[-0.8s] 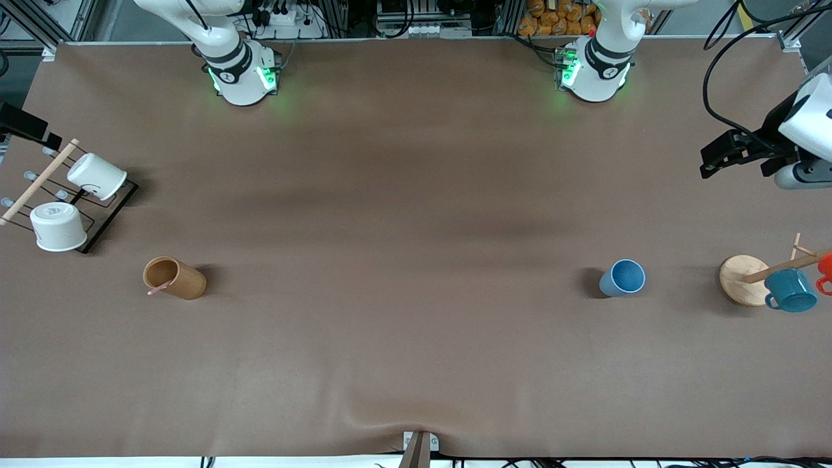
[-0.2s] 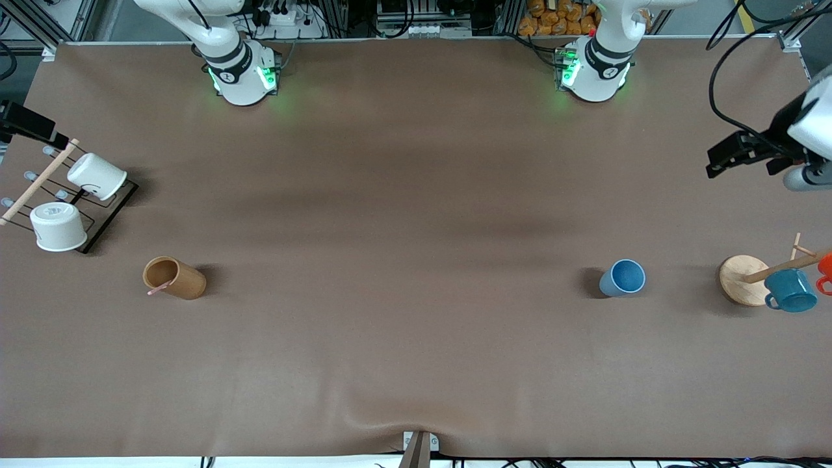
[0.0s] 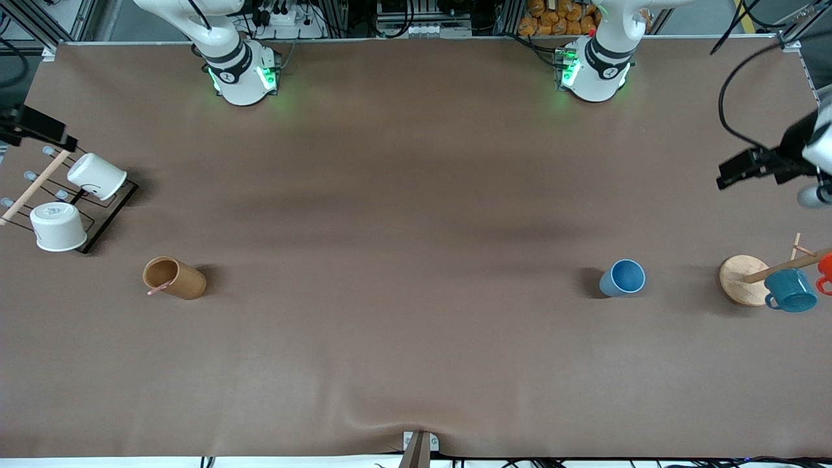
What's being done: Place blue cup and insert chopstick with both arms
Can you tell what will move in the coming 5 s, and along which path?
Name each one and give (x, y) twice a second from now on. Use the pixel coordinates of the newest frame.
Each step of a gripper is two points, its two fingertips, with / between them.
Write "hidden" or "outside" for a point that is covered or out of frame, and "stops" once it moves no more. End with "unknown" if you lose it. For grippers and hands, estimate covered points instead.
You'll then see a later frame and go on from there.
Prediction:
blue cup: (623, 278) (623, 278) (623, 278) (623, 278) (602, 275) hidden hidden hidden hidden (411, 204) (411, 204)
pink chopstick: (164, 287) (164, 287) (164, 287) (164, 287) (166, 283) (166, 281) (165, 279) (164, 277) (159, 272) (153, 267) (166, 240)
robot's left gripper: (720, 186)/(774, 181) (677, 239)/(721, 234) (645, 266)/(681, 263) (628, 275)/(655, 274) (628, 276)/(629, 276) (506, 235)/(508, 236) (422, 197)/(424, 197) (410, 209)/(423, 210) (434, 217)/(478, 215) (564, 242)/(609, 226) (642, 230)/(690, 212)
robot's right gripper: (25, 143)/(77, 148) (81, 218)/(131, 216) (104, 278)/(152, 265) (133, 299)/(176, 285) (135, 301)/(178, 290) (142, 298)/(170, 292) (145, 294)/(169, 289) (149, 293)/(166, 289) (156, 284)/(160, 283) (136, 277)/(140, 276) (128, 246)/(133, 245)

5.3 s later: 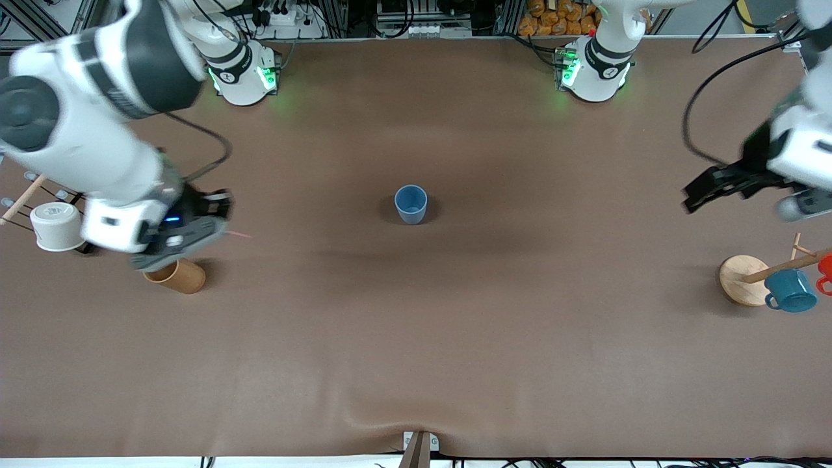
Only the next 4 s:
pink chopstick: (233, 233) (375, 199) (406, 193) (413, 199) (416, 202) (420, 204) stops
robot's left gripper: (687, 209)/(737, 195) (743, 175)/(799, 168) (733, 173)/(789, 167) (732, 174)/(787, 169) (732, 175)/(787, 170) (728, 175)/(783, 170) (721, 175)/(776, 171) (722, 174)/(778, 170) (724, 165)/(781, 161)
robot's right gripper: (217, 233)/(221, 231) (375, 189)/(378, 186) (417, 177)/(420, 174) (422, 184)/(425, 181) (414, 193)/(429, 181) (341, 211)/(381, 192) (183, 228)/(236, 220) (47, 182)/(101, 181) (43, 168)/(98, 169)

